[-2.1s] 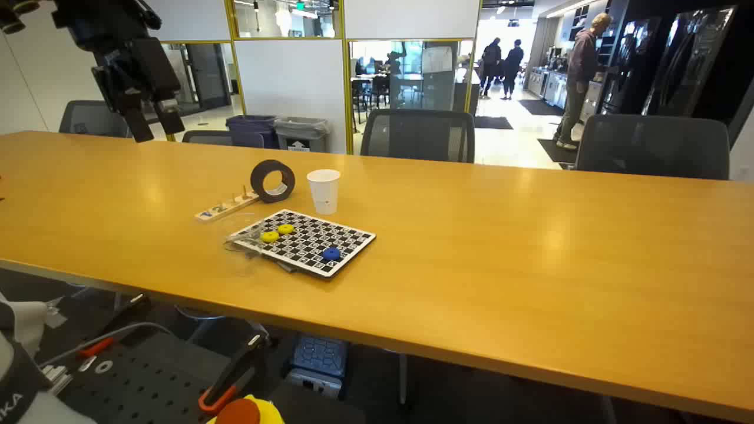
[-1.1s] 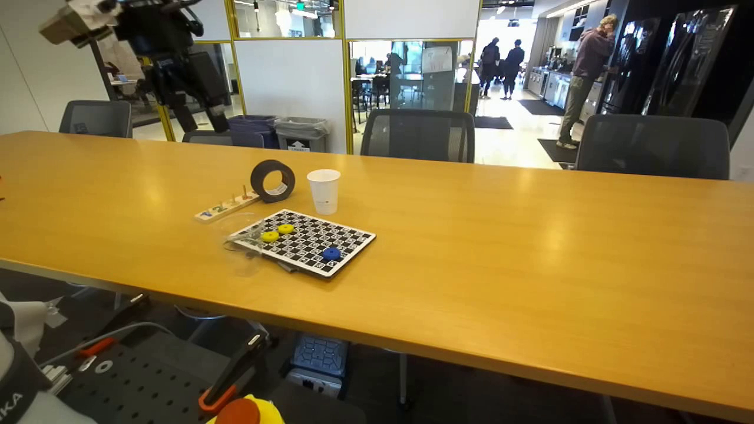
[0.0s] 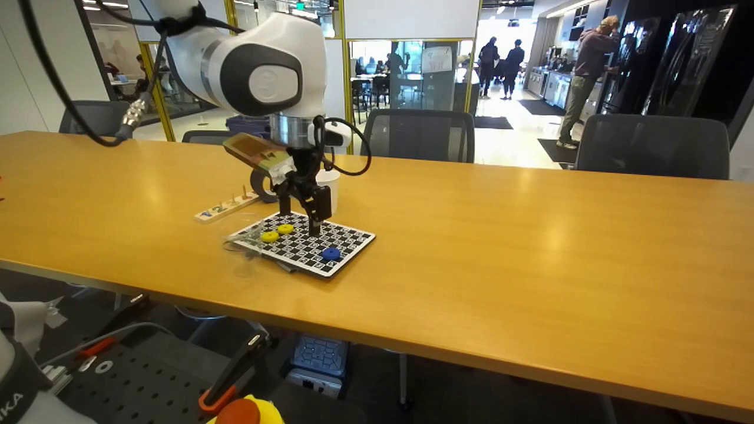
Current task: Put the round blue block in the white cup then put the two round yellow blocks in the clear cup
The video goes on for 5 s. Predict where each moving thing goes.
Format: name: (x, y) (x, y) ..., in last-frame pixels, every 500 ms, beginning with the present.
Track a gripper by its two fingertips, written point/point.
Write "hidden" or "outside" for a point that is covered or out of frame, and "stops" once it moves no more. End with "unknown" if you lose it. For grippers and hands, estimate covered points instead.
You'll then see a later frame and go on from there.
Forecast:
round blue block: (332, 253) (332, 253) (332, 253) (332, 253) (332, 253) (333, 242) (334, 212) (331, 179) (324, 168) hidden hidden
gripper: (313, 234)/(286, 216) (326, 245)/(300, 228) (339, 256)/(314, 238) (344, 261)/(319, 243) (340, 261)/(327, 250) (340, 257)/(329, 249) (343, 212)/(331, 206) (340, 173)/(328, 169) (332, 170)/(321, 166) (336, 175)/(315, 167) (324, 180)/(297, 173)

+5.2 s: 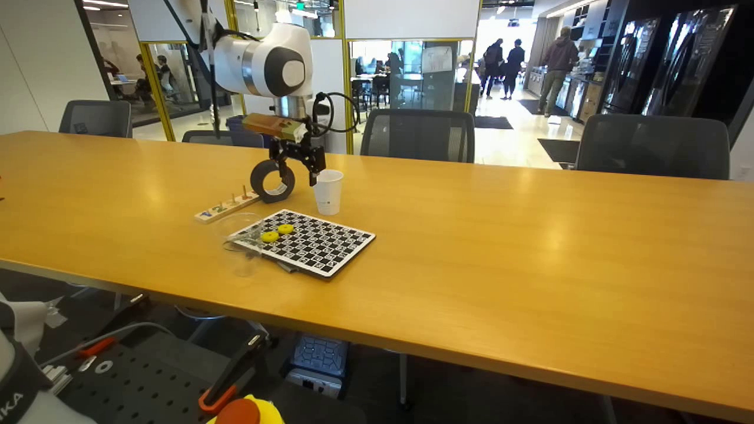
round yellow block: (285, 228) (285, 228) (285, 228) (285, 228) (285, 228) (286, 228) (285, 211) (263, 190) (242, 191) (233, 205) (227, 226)
gripper: (312, 185)/(284, 177) (294, 203)/(265, 196) (289, 224)/(260, 218) (296, 230)/(268, 224) (301, 232)/(276, 226) (294, 231)/(282, 228) (296, 214)/(284, 211) (277, 186)/(263, 184) (245, 191)/(229, 188) (240, 207)/(223, 203) (238, 222)/(220, 217)

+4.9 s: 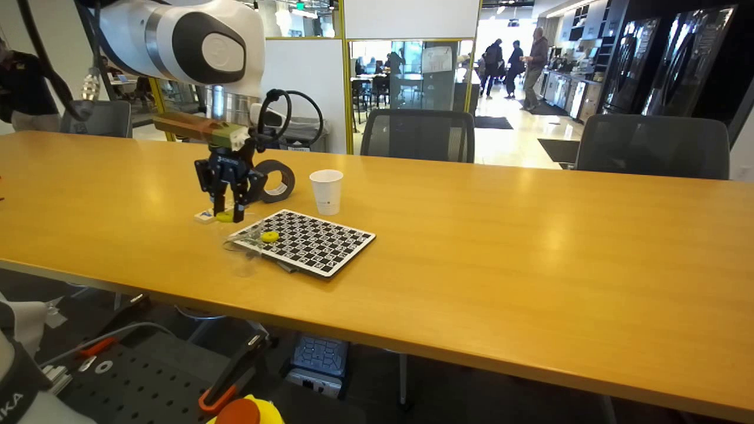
round yellow block: (225, 217) (242, 258) (249, 265) stops
round yellow block: (270, 237) (270, 237) (270, 237) (270, 237) (270, 237) (270, 237) (270, 237) (272, 237) (274, 233) (274, 202) (253, 195)
gripper: (238, 221)/(221, 216) (250, 216)/(215, 206) (269, 194)/(232, 187) (277, 204)/(242, 201) (281, 217)/(247, 213) (282, 227)/(249, 223) (285, 235)/(253, 229) (288, 238)/(259, 232) (284, 238)/(270, 235) (286, 205)/(272, 203) (265, 190)/(249, 188)

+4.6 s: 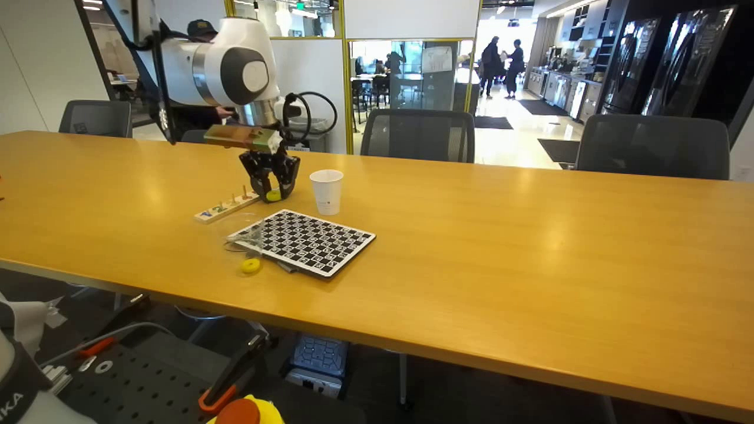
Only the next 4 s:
round yellow block: (273, 196) (249, 195) (234, 202) (228, 217) (240, 261) stops
gripper: (284, 196)/(269, 194) (260, 192)/(243, 190) (244, 207)/(226, 203) (241, 217)/(223, 213) (254, 212)/(218, 203) (245, 171)/(207, 163) (213, 123)/(163, 121) (154, 96)/(90, 89) (164, 94)/(108, 85)

